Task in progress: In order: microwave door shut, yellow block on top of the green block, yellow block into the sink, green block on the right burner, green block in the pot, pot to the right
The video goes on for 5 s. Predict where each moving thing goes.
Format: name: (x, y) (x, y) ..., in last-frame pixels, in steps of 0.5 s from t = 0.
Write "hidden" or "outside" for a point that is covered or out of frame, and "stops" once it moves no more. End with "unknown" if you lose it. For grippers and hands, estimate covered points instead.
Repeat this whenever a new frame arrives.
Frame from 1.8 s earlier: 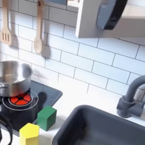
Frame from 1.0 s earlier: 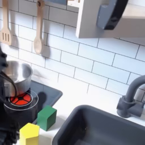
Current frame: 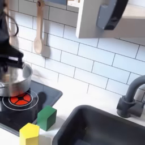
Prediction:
gripper: outside (4, 41) (9, 18) outside outside outside outside outside outside outside outside

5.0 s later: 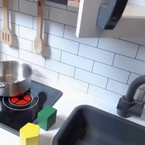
gripper: outside outside outside (14, 4) outside outside (2, 67) (22, 94) (61, 106) (87, 100) (86, 83)

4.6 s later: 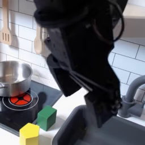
microwave door: (111, 19) (110, 16) (110, 14) (110, 12) (110, 10) (111, 8) (111, 7) (112, 7) stops
gripper: (89, 98) (85, 78) (83, 67) (88, 56) (93, 46) (93, 38) (95, 34) (96, 34) (95, 38) (88, 44) (53, 54)

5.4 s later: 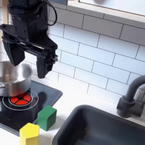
gripper: (32, 62) (31, 63) (35, 70) (35, 79) (38, 90) (40, 100) (30, 117) (28, 125) (25, 131) (26, 134) (32, 138)

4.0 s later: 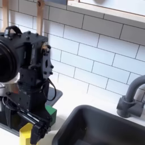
yellow pentagonal block: (29, 135) (30, 136) (30, 136) (31, 137) (31, 137) (32, 138) (33, 122) (34, 105) (30, 94) (27, 83) (22, 75)
gripper: (25, 131) (26, 134) (32, 138) (34, 140) (34, 141) (34, 142) (39, 124) (37, 104) (32, 92) (30, 81) (25, 73)

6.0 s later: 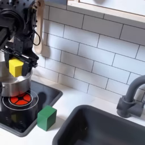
yellow pentagonal block: (16, 68) (12, 68) (11, 72) (9, 79) stops
gripper: (18, 65) (14, 65) (12, 67) (11, 67) (11, 68) (10, 70) (12, 74) (9, 74) (9, 73) (10, 73) (10, 75)

